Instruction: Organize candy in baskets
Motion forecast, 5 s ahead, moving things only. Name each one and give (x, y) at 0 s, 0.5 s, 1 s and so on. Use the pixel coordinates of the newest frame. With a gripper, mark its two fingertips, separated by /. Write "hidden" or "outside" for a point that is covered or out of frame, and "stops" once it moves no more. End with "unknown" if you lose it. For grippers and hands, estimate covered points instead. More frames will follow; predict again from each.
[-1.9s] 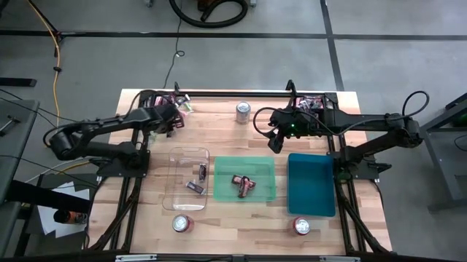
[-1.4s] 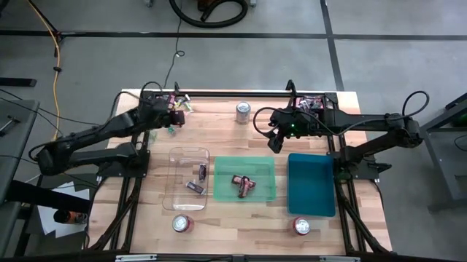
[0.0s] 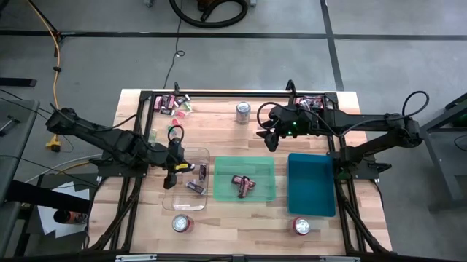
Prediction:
silver-wrapped mini candy bar: (192, 167) (192, 173) (193, 178) stops
teal-green wrapped hard candy: (171, 131) hidden hidden hidden hidden hidden hidden (199, 111) (222, 134) (229, 135) (229, 135)
robot's left gripper: (192, 168)/(192, 168) (192, 165)/(192, 172) (186, 119)/(191, 129) (167, 101)/(177, 105) (163, 133)/(172, 131) (165, 134)/(173, 131) (174, 127)/(174, 127) (199, 111)/(199, 111) (223, 137)/(223, 137) (228, 138)/(228, 138) (229, 137)/(229, 137)
robot's right gripper: (257, 133)/(262, 125) (257, 134)/(262, 126) (257, 133)/(262, 125) (257, 133)/(262, 125) (257, 133)/(262, 125) (257, 133)/(262, 125) (257, 133)/(262, 125) (244, 127)/(248, 119) (229, 137)/(231, 128) (230, 140)/(232, 130) (231, 139)/(232, 132)

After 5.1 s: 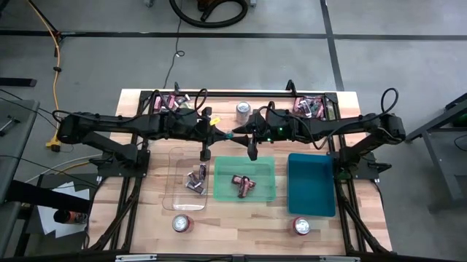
teal-green wrapped hard candy: (229, 135) (230, 133) hidden hidden hidden hidden (296, 183) stops
robot's left gripper: (229, 137)/(229, 137) (227, 131)/(227, 135) (197, 119)/(201, 127) (191, 117)/(195, 123) (191, 116)/(196, 122) stops
robot's right gripper: (231, 138)/(232, 132) (232, 135)/(232, 135) (270, 145)/(270, 145) (305, 168)/(305, 168) (309, 172)/(309, 172) (301, 172)/(306, 167) (291, 143)/(298, 138) (303, 122)/(314, 120) (311, 130)/(321, 127) (314, 137)/(320, 136) (293, 124)/(293, 124)

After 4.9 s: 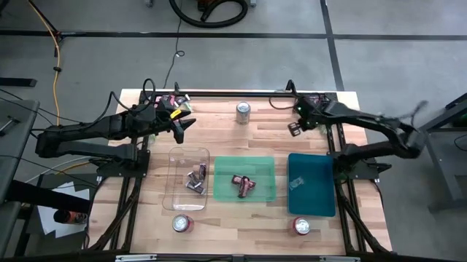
robot's left gripper: (191, 113)/(195, 119) (192, 111)/(196, 117) (192, 111)/(196, 117) (192, 112)/(196, 117) (192, 111)/(196, 117) (192, 111)/(196, 117) (191, 112)/(196, 117) (191, 111)/(196, 118) (191, 111)/(196, 118) (192, 101)/(198, 107) (169, 118)/(181, 117)
robot's right gripper: (299, 125)/(300, 125) (284, 123)/(284, 123) (284, 157)/(284, 157) (312, 194)/(312, 194) (309, 194)/(309, 194) (306, 194)/(306, 193) (306, 197)/(306, 190) (313, 190)/(313, 178) (295, 147)/(304, 139) (285, 136)/(295, 130) (285, 137)/(295, 131)

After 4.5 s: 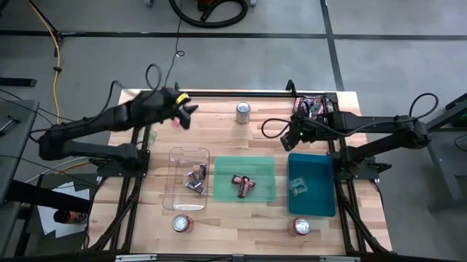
red wrapped hard candy: (175, 123) (175, 123) (175, 123) (190, 126) (213, 130) (234, 133) (244, 136) (244, 140) (242, 145) (249, 143) hidden
robot's left gripper: (191, 99)/(197, 105) (169, 119)/(180, 118) (170, 127)/(180, 124) (176, 128)/(178, 128) (214, 120)/(214, 120) (233, 136)/(233, 136) (242, 139)/(242, 139) (242, 147)/(242, 147) (242, 146)/(242, 147) (222, 126)/(225, 136) (196, 117)/(203, 126)
robot's right gripper: (285, 136)/(295, 131) (285, 137)/(295, 131) (285, 137)/(294, 131) (285, 137)/(295, 130) (278, 135)/(286, 129) (252, 136)/(254, 128) (241, 146)/(245, 137) (242, 142)/(245, 137) (243, 144)/(243, 142) (253, 141)/(253, 140) (302, 162)/(302, 162)

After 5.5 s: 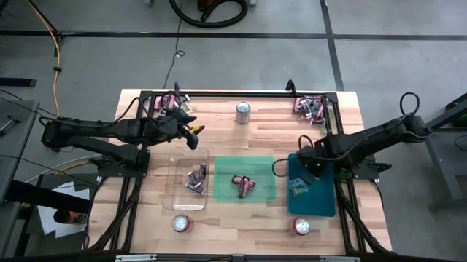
robot's left gripper: (197, 118)/(204, 126) (197, 118)/(204, 126) (197, 118)/(204, 126) (197, 118)/(204, 126) (196, 116)/(203, 123) (190, 109)/(199, 113) (152, 114)/(163, 116) (146, 135)/(156, 135) (149, 137)/(157, 137) (157, 135)/(165, 135) (162, 129)/(170, 129)
robot's right gripper: (313, 172)/(313, 172) (293, 167)/(293, 167) (294, 167)/(294, 167) (297, 171)/(304, 164) (291, 139)/(301, 133) (287, 132)/(297, 127) (283, 137)/(291, 132) stops

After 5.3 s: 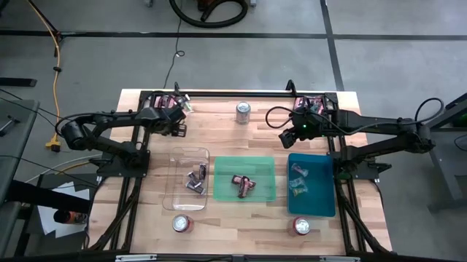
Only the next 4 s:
pale green wrapped hard candy: hidden (171, 127) (179, 127) (193, 126) (207, 124) (224, 148) (228, 153) stops
robot's left gripper: (165, 130)/(173, 132) (169, 121)/(177, 123) (173, 126)/(180, 127) (180, 120)/(181, 120) (207, 127)/(207, 127) (227, 153)/(227, 153) stops
robot's right gripper: (279, 136)/(288, 131) (279, 136)/(288, 131) (279, 136)/(288, 131) (279, 135)/(288, 131) (260, 131)/(263, 124) (241, 148)/(241, 137) (234, 156)/(234, 144) (230, 155)/(230, 145) (230, 151)/(230, 150)

